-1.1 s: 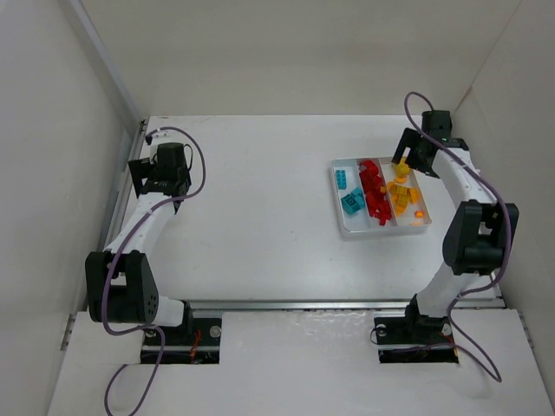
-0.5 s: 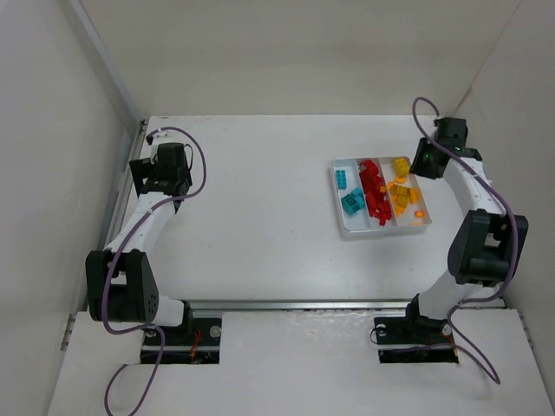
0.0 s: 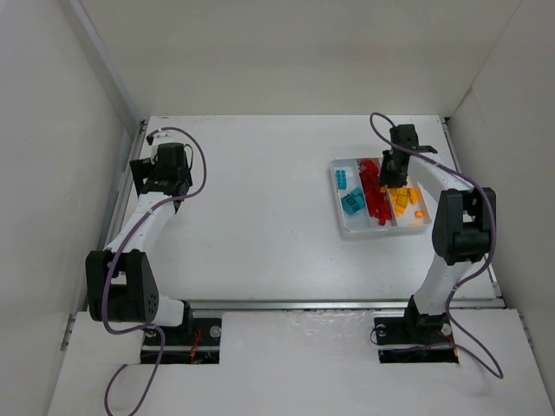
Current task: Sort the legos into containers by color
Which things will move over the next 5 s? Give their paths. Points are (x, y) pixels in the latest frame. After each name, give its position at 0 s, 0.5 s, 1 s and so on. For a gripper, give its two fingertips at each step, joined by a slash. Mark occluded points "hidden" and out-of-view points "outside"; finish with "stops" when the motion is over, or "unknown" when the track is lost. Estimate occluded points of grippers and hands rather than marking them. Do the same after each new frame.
small orange lego brick: (382, 189) (382, 189) (382, 189) (382, 190) hidden (378, 190) (381, 188) (392, 178) stops
robot's right gripper: (382, 185)/(387, 186) (384, 187)/(388, 188) (378, 187)/(382, 188) (378, 187)/(383, 188) (377, 189)/(385, 191) (377, 188)/(384, 189) (378, 188)/(382, 188) (400, 172)/(405, 173) (402, 164)/(428, 173) (441, 154)/(468, 168) (455, 156)/(483, 172)

